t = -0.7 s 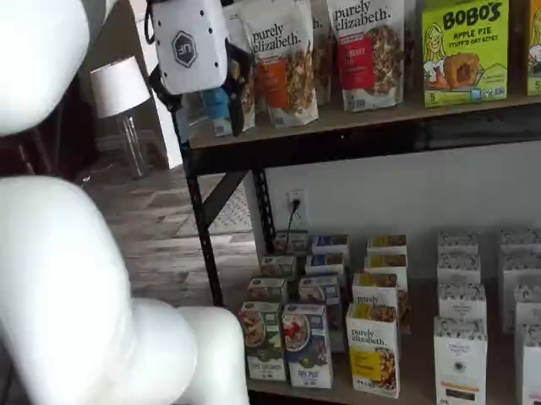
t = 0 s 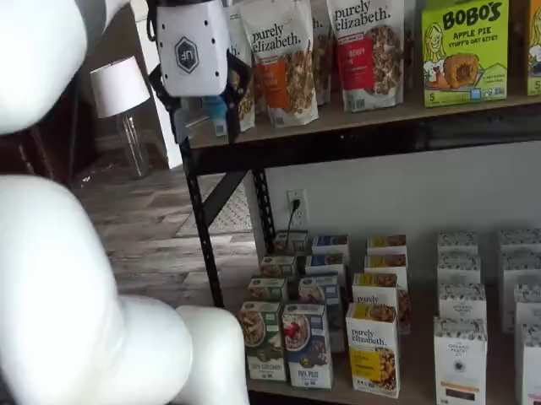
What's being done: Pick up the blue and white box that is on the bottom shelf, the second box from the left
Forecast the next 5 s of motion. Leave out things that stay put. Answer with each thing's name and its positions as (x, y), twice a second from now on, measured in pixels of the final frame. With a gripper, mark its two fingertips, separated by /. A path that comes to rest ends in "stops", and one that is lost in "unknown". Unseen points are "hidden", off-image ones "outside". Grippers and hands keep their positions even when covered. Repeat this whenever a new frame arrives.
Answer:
gripper: (182, 134)/(231, 134) (194, 148)/(241, 148) (206, 175)/(250, 175) (217, 206)/(258, 206) (225, 232)/(265, 231) (230, 254)/(268, 254) (229, 268)/(266, 270) (234, 283)/(269, 285) (237, 293)/(272, 295) (238, 297)/(272, 299) (240, 300)/(274, 302)

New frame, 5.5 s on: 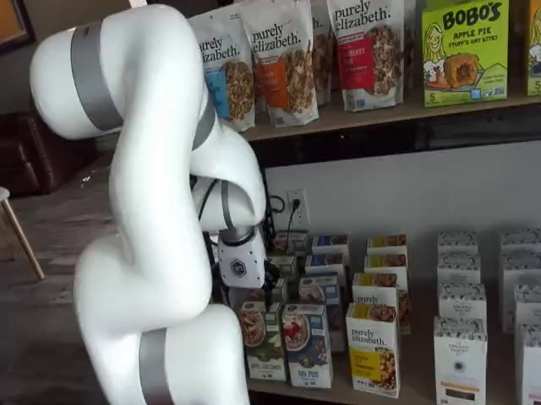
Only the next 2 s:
gripper: (236, 302)/(269, 304) (240, 303)/(273, 304) (254, 307)/(287, 308) (264, 311)/(295, 312) (269, 311)/(300, 311)

